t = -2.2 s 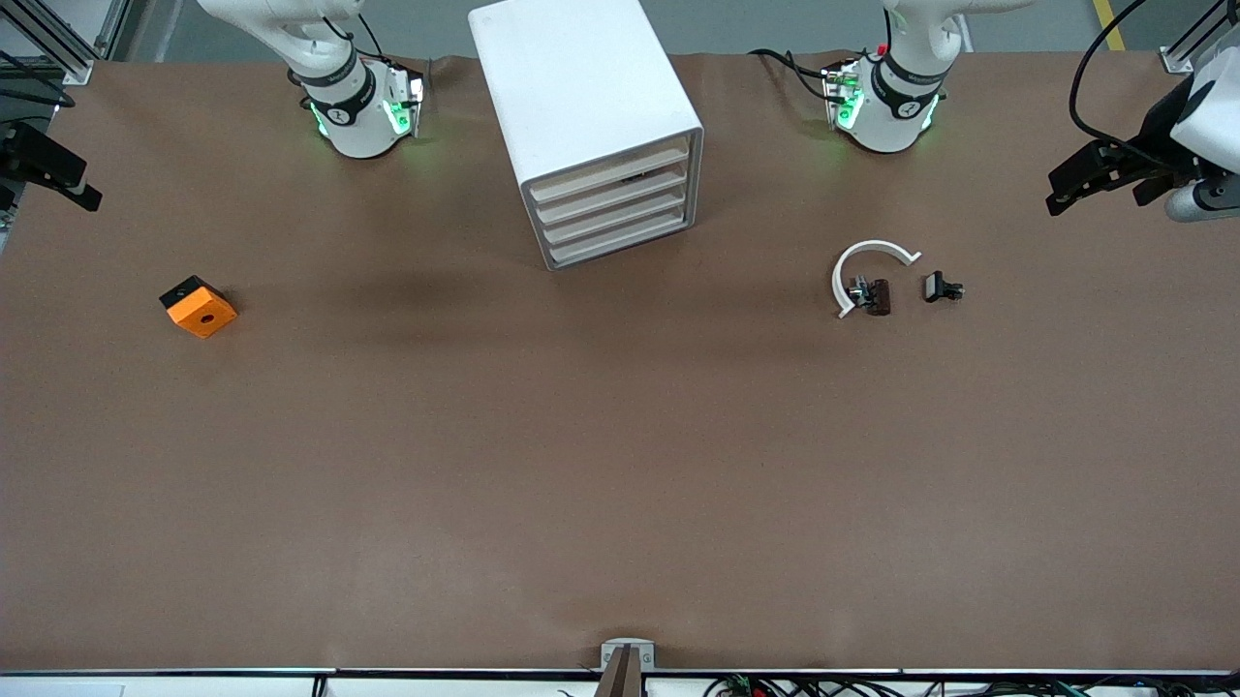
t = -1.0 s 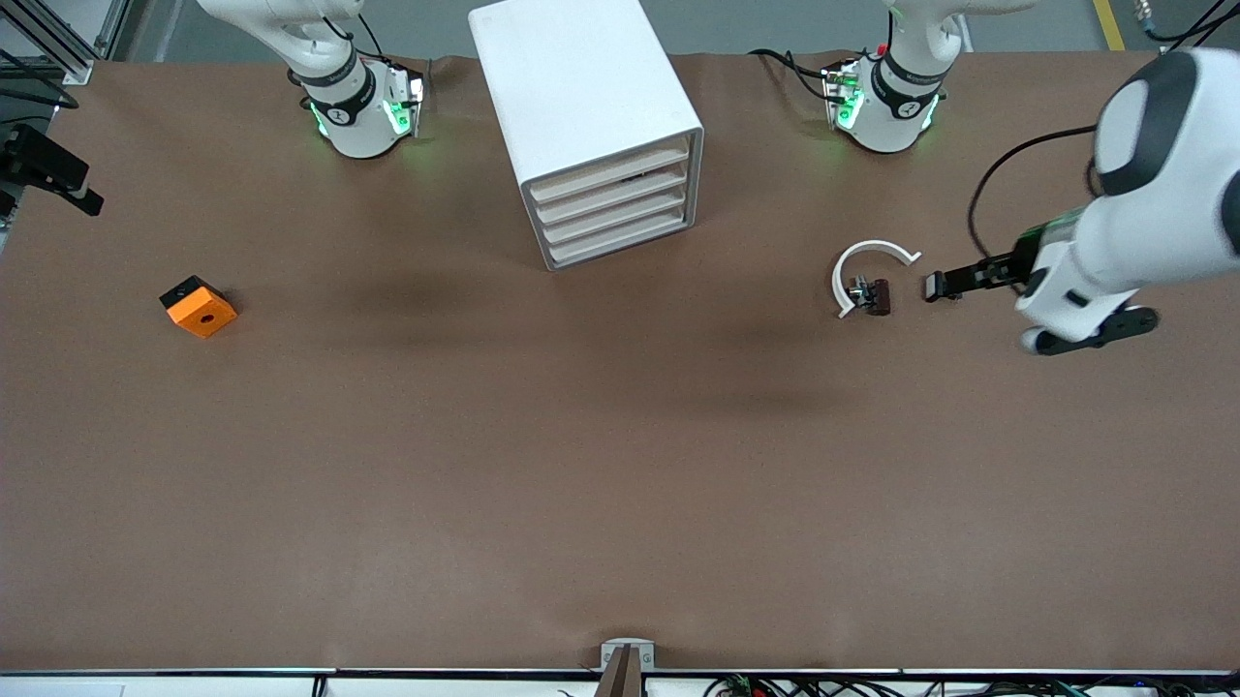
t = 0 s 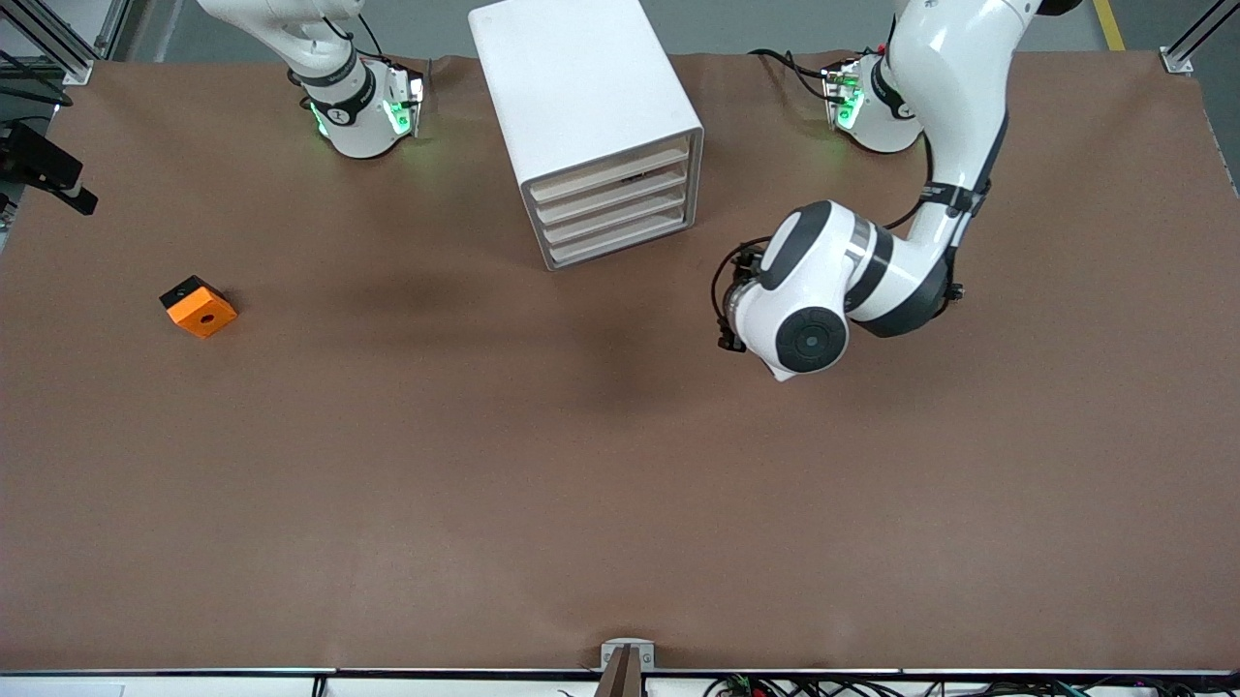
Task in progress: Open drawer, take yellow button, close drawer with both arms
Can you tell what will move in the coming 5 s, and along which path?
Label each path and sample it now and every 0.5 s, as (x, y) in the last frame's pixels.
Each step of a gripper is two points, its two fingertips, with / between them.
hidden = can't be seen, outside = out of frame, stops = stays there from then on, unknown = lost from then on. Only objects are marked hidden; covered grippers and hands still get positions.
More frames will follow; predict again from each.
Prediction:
white drawer: (591, 118) (591, 118) (591, 118) (591, 118) (591, 118) (593, 125) (605, 153) (617, 181) (622, 196) stops
robot's left gripper: (723, 318)/(735, 263) (690, 287)/(680, 236) (654, 239)/(646, 192) (637, 201)/(634, 164) (624, 181)/(622, 156) (621, 169)/(621, 163) (646, 210)/(645, 204) (652, 230)/(651, 224) (667, 259)/(665, 232) (706, 288)/(715, 234) (761, 352)/(780, 289)
robot's right gripper: (7, 207)/(91, 208) (6, 207)/(90, 208) (6, 206)/(90, 207) outside/(76, 207) outside/(75, 207) outside/(78, 210) (15, 231)/(99, 235) (36, 257)/(117, 260) (73, 286)/(148, 290) (98, 286)/(168, 304) (298, 239)/(357, 276)

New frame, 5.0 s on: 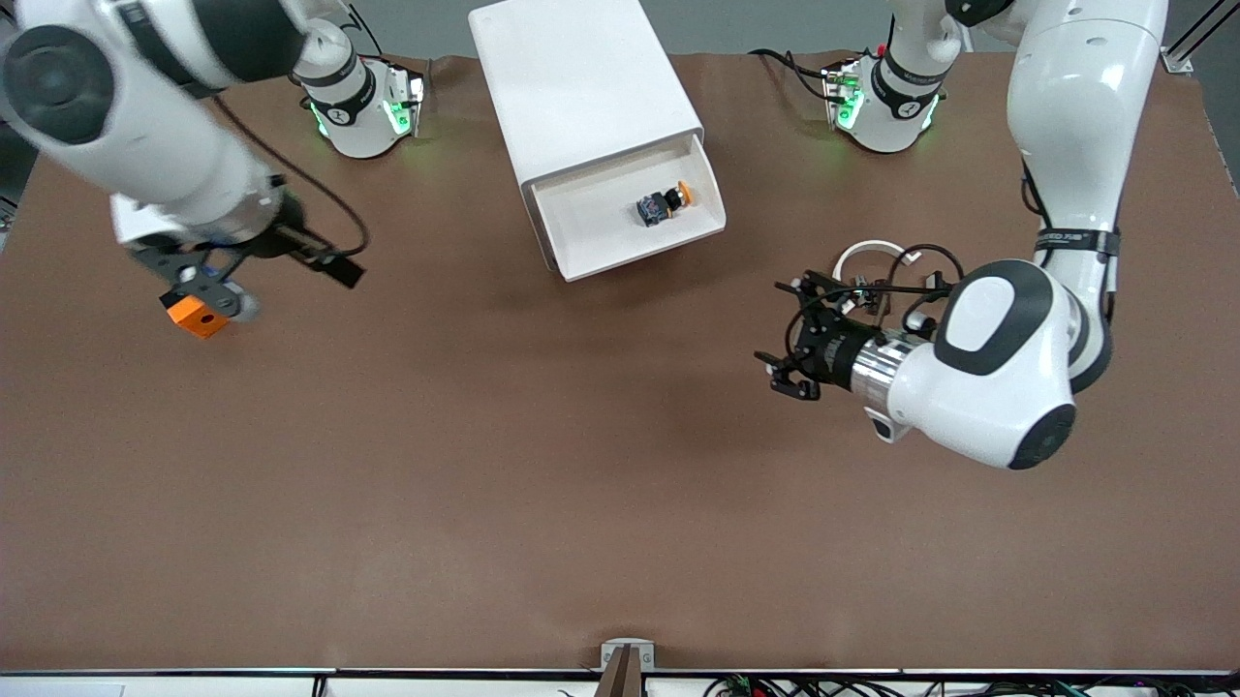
yellow button with black body: (663, 203) (663, 203) (663, 203) (663, 203) (663, 203) (663, 203) (663, 203) (664, 202) (669, 199) (645, 200) (588, 210)
robot's left gripper: (758, 350)/(777, 287) (787, 384)/(821, 328) (798, 378)/(849, 340) (812, 381)/(873, 361) (804, 372)/(869, 359) (781, 364)/(845, 350) (731, 356)/(790, 332) (719, 354)/(776, 329) (704, 354)/(760, 327) (684, 359)/(738, 332) (674, 356)/(726, 331)
robot's right gripper: (291, 241)/(350, 278) (458, 160)/(512, 202) (564, 140)/(608, 184) (609, 162)/(643, 207) (622, 175)/(654, 220) (634, 184)/(665, 228) (637, 191)/(662, 226) (641, 201)/(657, 224) (647, 203)/(661, 222) (636, 212)/(657, 226) (558, 231)/(587, 238)

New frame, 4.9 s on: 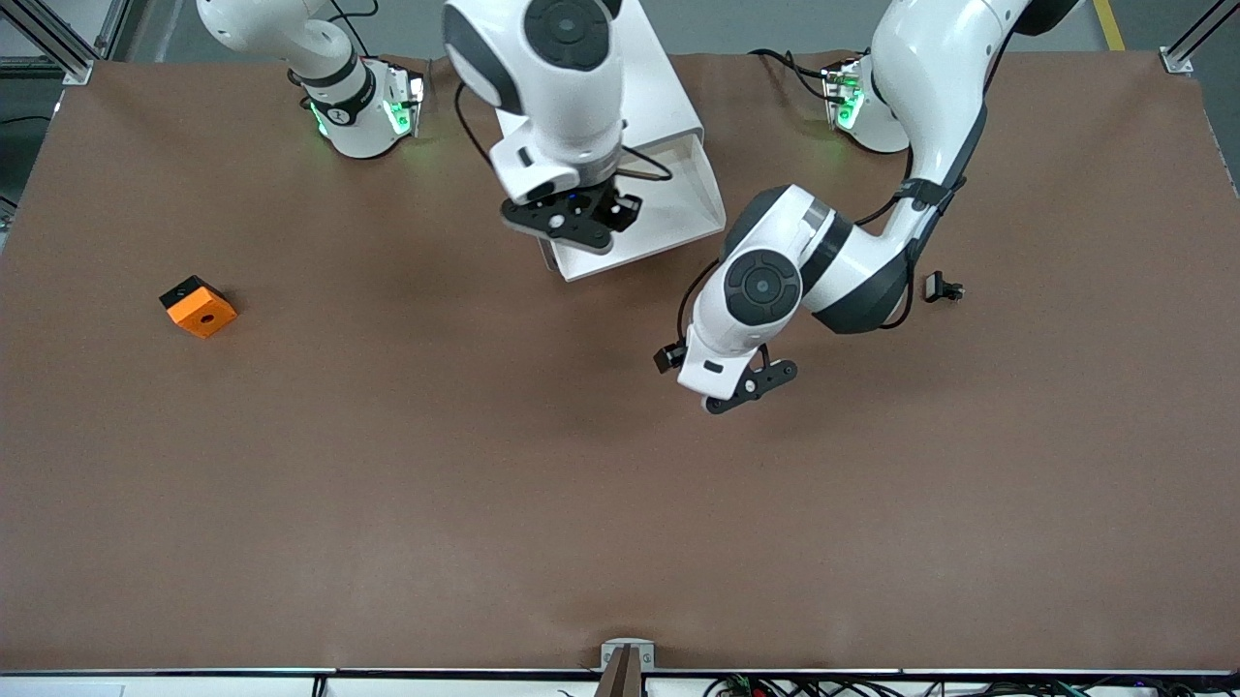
white drawer: (622, 196) (622, 196) (622, 196) (617, 185) (606, 159) (598, 137) (595, 129) (592, 120) stops
yellow button with black body: (608, 203) (496, 244) (376, 305) (256, 362) (243, 382) (245, 392) (243, 395) (241, 398) (247, 404) (255, 409) (258, 409)
robot's left gripper: (674, 361)/(726, 336) (665, 323)/(719, 302) (635, 297)/(688, 278) (611, 265)/(664, 249) (591, 240)/(643, 224) (577, 211)/(628, 194) (575, 203)/(625, 183) (603, 269)/(650, 235) (739, 377)/(781, 334) (893, 411)/(943, 372) (964, 363)/(1032, 337)
robot's right gripper: (576, 223)/(603, 232) (467, 267)/(498, 272) (365, 326)/(396, 329) (238, 391)/(268, 391) (218, 409)/(246, 409) (232, 415)/(258, 415) (209, 414)/(234, 415) (222, 413)/(245, 414) (228, 421)/(251, 422) (239, 424)/(262, 425) (243, 426)/(273, 427)

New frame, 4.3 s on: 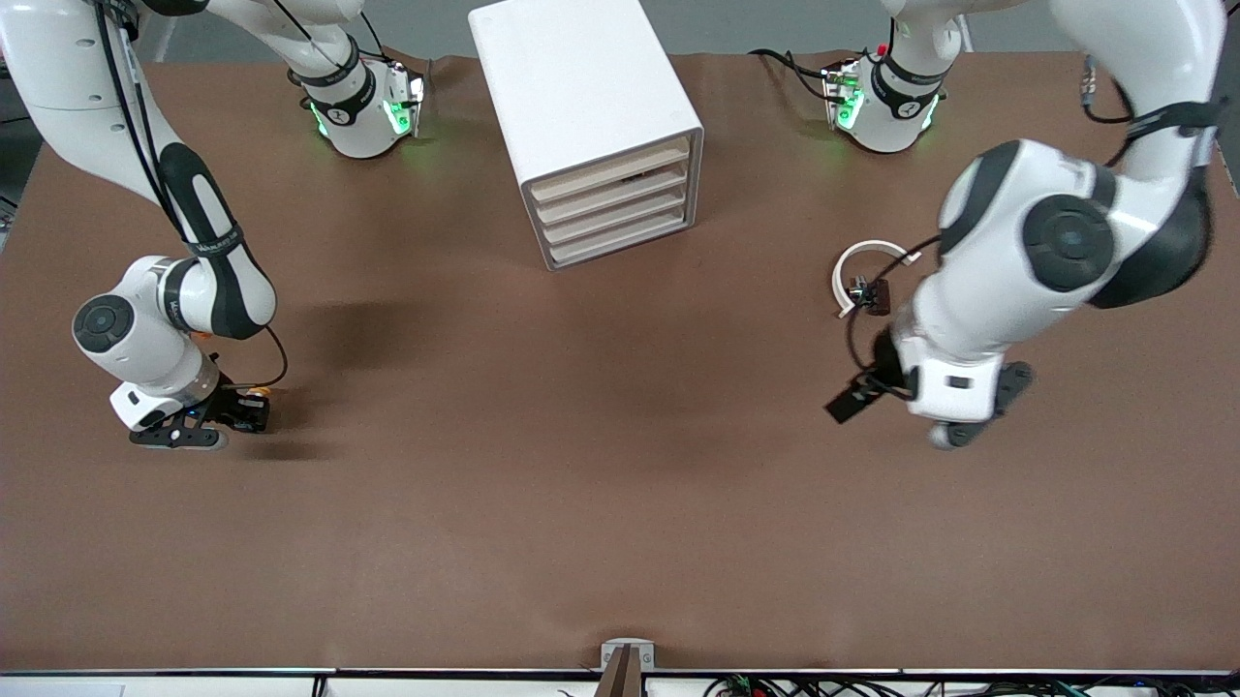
robot's left gripper: (836, 411)/(883, 370) (950, 386)/(1011, 357) (1013, 306)/(1094, 288) (1053, 234)/(1143, 226) (1035, 206)/(1120, 200) (1037, 199)/(1121, 193) (1043, 200)/(1128, 194) stops
robot's right gripper: (234, 425)/(257, 425) (245, 425)/(268, 425) (224, 434)/(275, 434) (185, 424)/(241, 424) (140, 382)/(203, 382) (100, 332)/(171, 331) (121, 326)/(195, 321) (87, 329)/(166, 324) (63, 296)/(144, 292) (31, 264)/(117, 262) (28, 230)/(112, 228)

